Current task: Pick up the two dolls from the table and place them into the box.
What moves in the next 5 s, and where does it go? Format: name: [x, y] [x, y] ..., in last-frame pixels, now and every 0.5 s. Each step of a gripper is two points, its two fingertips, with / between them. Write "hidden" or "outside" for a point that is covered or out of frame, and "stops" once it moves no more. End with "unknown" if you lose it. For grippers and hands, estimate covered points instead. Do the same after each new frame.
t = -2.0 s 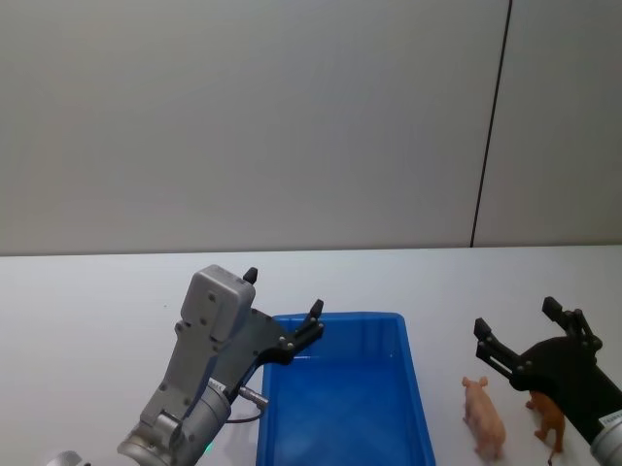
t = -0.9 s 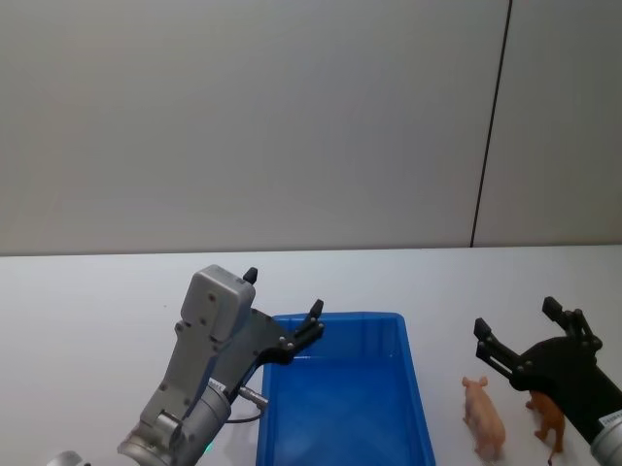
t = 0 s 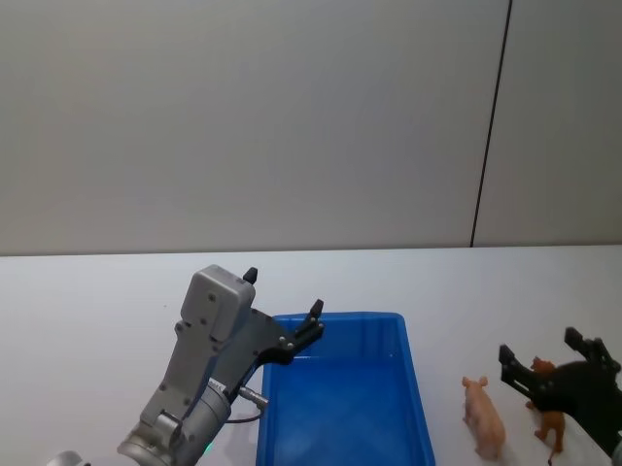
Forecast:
brown toy lion: [546, 404] [546, 404] [546, 404] [541, 398] [517, 369] [493, 341] [444, 344] [360, 396] [322, 426] stops
robot's right gripper: [503, 353]/[565, 335] [523, 388]/[584, 374] [526, 411]/[582, 400] [536, 420]/[565, 415] [542, 407]/[560, 404] [515, 366]/[532, 361] [449, 346]/[465, 339] [376, 348]/[399, 334] [360, 357]/[405, 331] [402, 357]/[456, 333] [446, 377]/[503, 358]

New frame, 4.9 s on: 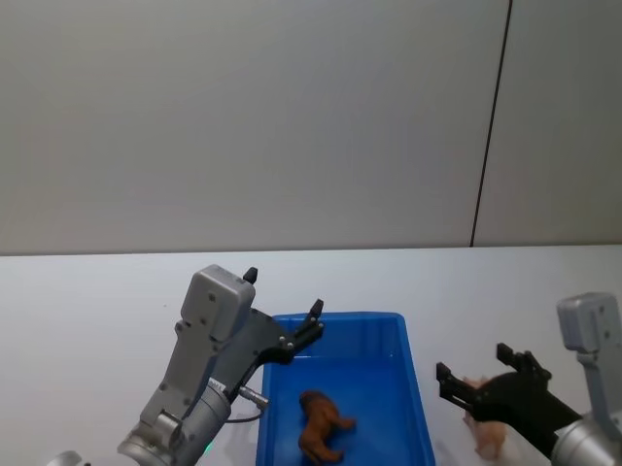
pink toy pig: [484, 418] [484, 418] [481, 414] [477, 409] [473, 382] [435, 338] [346, 370] [322, 375] stops
robot's left gripper: [252, 270]/[315, 301] [252, 270]/[315, 301] [252, 271]/[315, 301] [252, 270]/[315, 301] [252, 270]/[315, 301] [252, 270]/[315, 301] [252, 271]/[315, 301] [252, 270]/[315, 301] [252, 271]/[315, 301] [250, 273]/[313, 304] [215, 303]/[278, 329]
robot's right gripper: [441, 373]/[498, 353] [453, 399]/[510, 381] [449, 419]/[497, 404] [460, 425]/[483, 417] [463, 396]/[484, 389] [426, 348]/[446, 338] [361, 332]/[389, 315] [356, 331]/[407, 305] [409, 335]/[464, 313] [439, 341]/[498, 322] [449, 343]/[508, 325]

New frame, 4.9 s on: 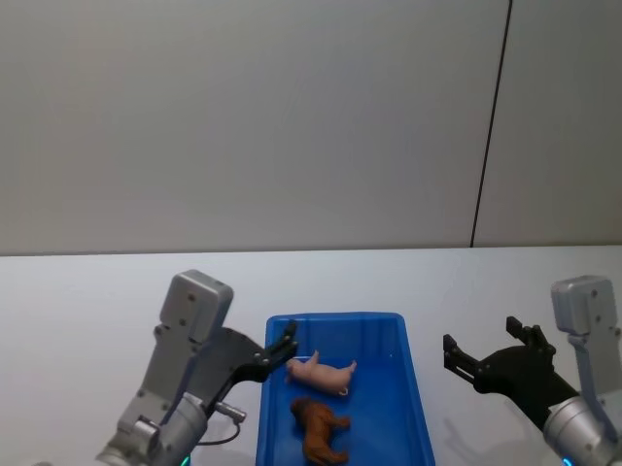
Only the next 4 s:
blue rounded toy: hidden hidden [171, 454] hidden [169, 454] [167, 446] [185, 418] [228, 383] [279, 406]
robot's left gripper: [226, 294]/[289, 321] [174, 341]/[238, 360] [146, 383]/[210, 396] [145, 417]/[201, 427] [155, 438]/[185, 443] [160, 428]/[179, 431] [175, 400]/[189, 404] [223, 366]/[232, 369] [294, 326]/[313, 337]

